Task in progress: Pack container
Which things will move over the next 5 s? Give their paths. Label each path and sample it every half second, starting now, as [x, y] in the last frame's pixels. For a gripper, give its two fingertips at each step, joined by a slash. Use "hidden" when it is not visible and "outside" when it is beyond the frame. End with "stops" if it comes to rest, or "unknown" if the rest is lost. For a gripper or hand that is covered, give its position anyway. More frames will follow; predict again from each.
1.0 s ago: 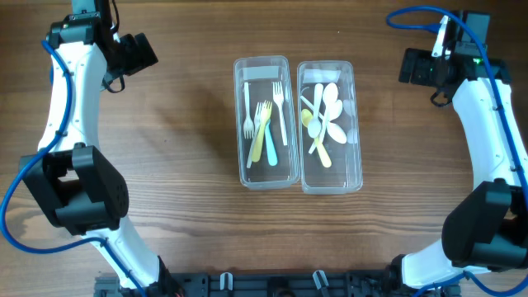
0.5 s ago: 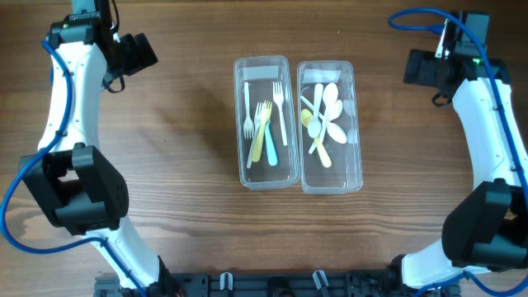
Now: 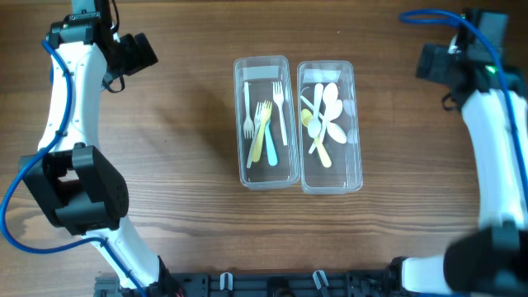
robot's left gripper: [114, 79]/[150, 60] [114, 79]/[150, 60] [114, 79]/[150, 61] [114, 79]/[150, 61] [114, 79]/[150, 61] [114, 79]/[150, 61] [114, 79]/[150, 61] [114, 79]/[150, 61] [114, 79]/[150, 61] [111, 80]/[149, 62] [87, 78]/[127, 62]
robot's right gripper: [436, 54]/[485, 63] outside [462, 125]/[503, 145] [405, 141]/[454, 144] [393, 148]/[440, 150] [382, 153]/[428, 151] stops

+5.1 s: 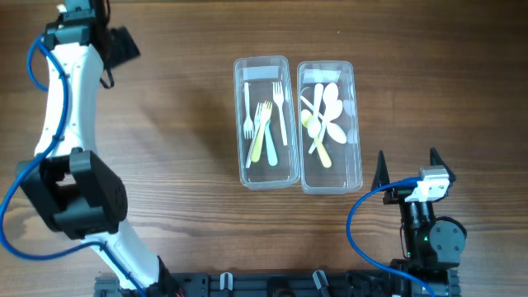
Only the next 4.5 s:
robot's left gripper: [83, 66]/[122, 47] [17, 7]/outside [40, 126]/[79, 90] [85, 174]/[117, 145] [109, 176]/[139, 154] [117, 175]/[147, 156] [123, 170]/[160, 158] stops

